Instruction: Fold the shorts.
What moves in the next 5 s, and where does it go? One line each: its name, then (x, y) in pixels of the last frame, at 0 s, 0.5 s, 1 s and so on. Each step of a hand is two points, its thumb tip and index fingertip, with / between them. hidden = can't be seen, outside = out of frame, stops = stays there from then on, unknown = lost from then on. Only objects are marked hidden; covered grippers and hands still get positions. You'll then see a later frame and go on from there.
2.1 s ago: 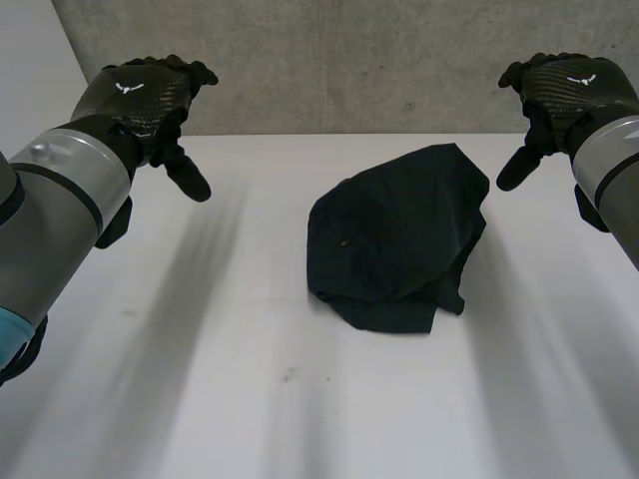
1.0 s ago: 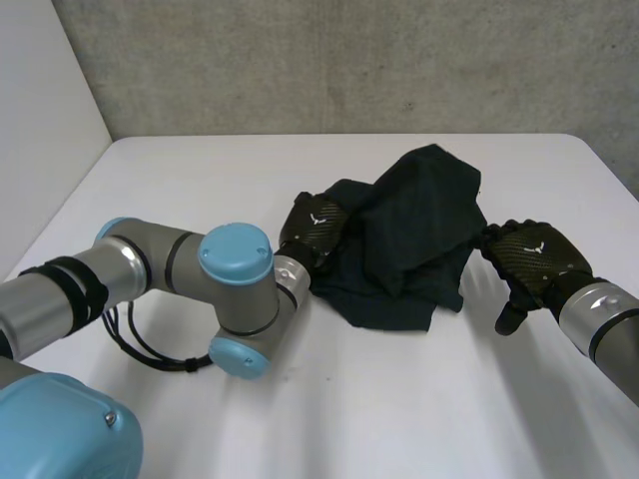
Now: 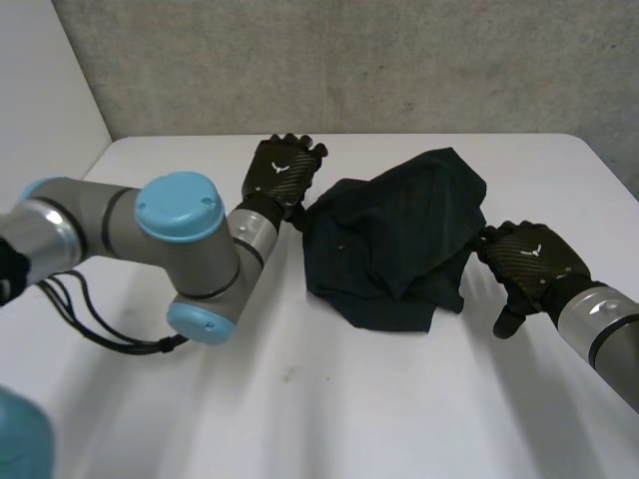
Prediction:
dark shorts: (395, 244) (395, 245) (252, 163) (215, 175) (323, 284) (319, 283) (319, 285) (319, 282) (319, 281) (318, 276) (334, 287)
left robot hand: (310, 229)/(323, 151) (337, 218)/(343, 190) (267, 134)/(272, 90) (343, 157)/(358, 108) (323, 226)/(335, 172) (169, 245)/(173, 190) (173, 254)/(177, 199) (203, 244)/(216, 190) (245, 245)/(256, 210) (275, 202)/(292, 167) (306, 257)/(318, 216)
right robot hand: (500, 333)/(470, 245) (500, 337)/(467, 249) (497, 342)/(462, 255) (499, 334)/(465, 247) (481, 305)/(451, 218) (372, 251)/(342, 178) (353, 243)/(336, 204) (371, 261)/(337, 196) (396, 302)/(363, 218) (387, 223)/(364, 137) (359, 234)/(342, 205)

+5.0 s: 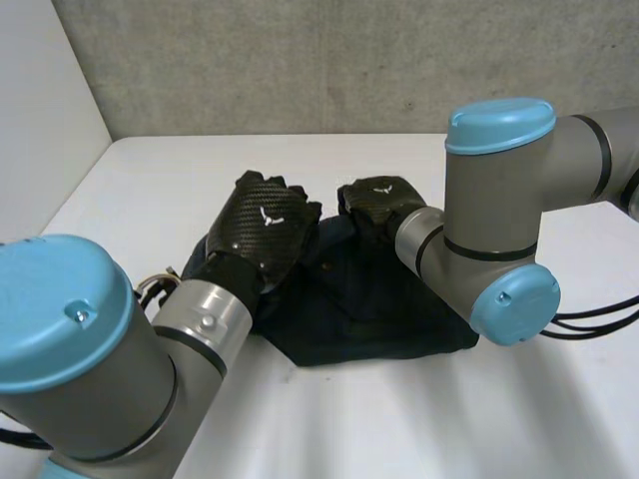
dark shorts: (334, 287) (353, 287) (385, 285) (415, 281) (398, 295) (390, 283) (349, 239) (323, 215) (303, 111) (326, 224) (332, 267)
left robot hand: (306, 257)/(318, 216) (257, 285)/(264, 245) (218, 271)/(224, 218) (208, 253)/(212, 177) (289, 360)/(294, 253) (273, 313)/(268, 248) (179, 177)/(181, 139) (186, 160)/(187, 108) outside (251, 243)/(258, 206) (243, 318)/(254, 283)
right robot hand: (359, 234)/(342, 205) (377, 217)/(357, 186) (402, 193)/(379, 157) (420, 168)/(396, 128) (401, 202)/(380, 166) (403, 189)/(377, 149) (426, 149)/(398, 105) (431, 168)/(404, 128) outside (404, 246)/(387, 215) (445, 334)/(420, 295)

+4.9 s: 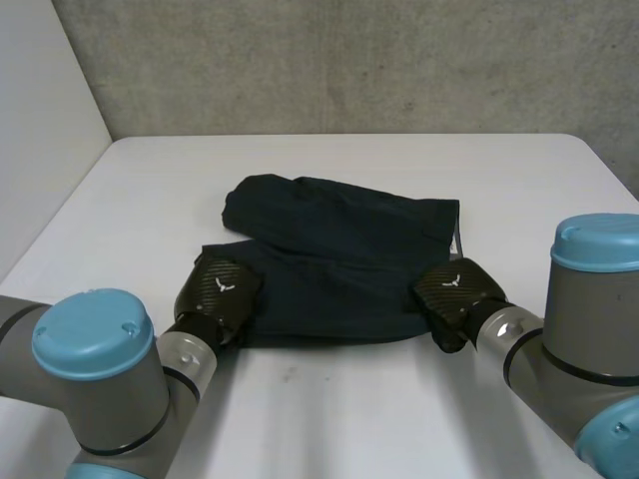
dark shorts: (332, 263) (333, 282) (334, 300) (344, 326) (374, 293) (380, 286) (369, 282) (381, 284) (364, 280) (361, 281) (362, 291)
left robot hand: (250, 317)/(261, 283) (214, 319)/(228, 279) (179, 320)/(195, 274) (211, 303)/(223, 266) (283, 210)/(298, 177) (290, 230)/(308, 187) (266, 280)/(276, 222) (250, 296)/(262, 202) (283, 248)/(300, 145) (305, 245)/(324, 175) (314, 256)/(329, 207)
right robot hand: (439, 334)/(415, 296) (468, 330)/(439, 288) (497, 327)/(463, 280) (499, 349)/(470, 315) (499, 270)/(480, 230) (508, 267)/(490, 212) (517, 312)/(500, 271) (425, 273)/(402, 236) (388, 236)/(363, 192) (401, 235)/(375, 186) (414, 245)/(385, 163)

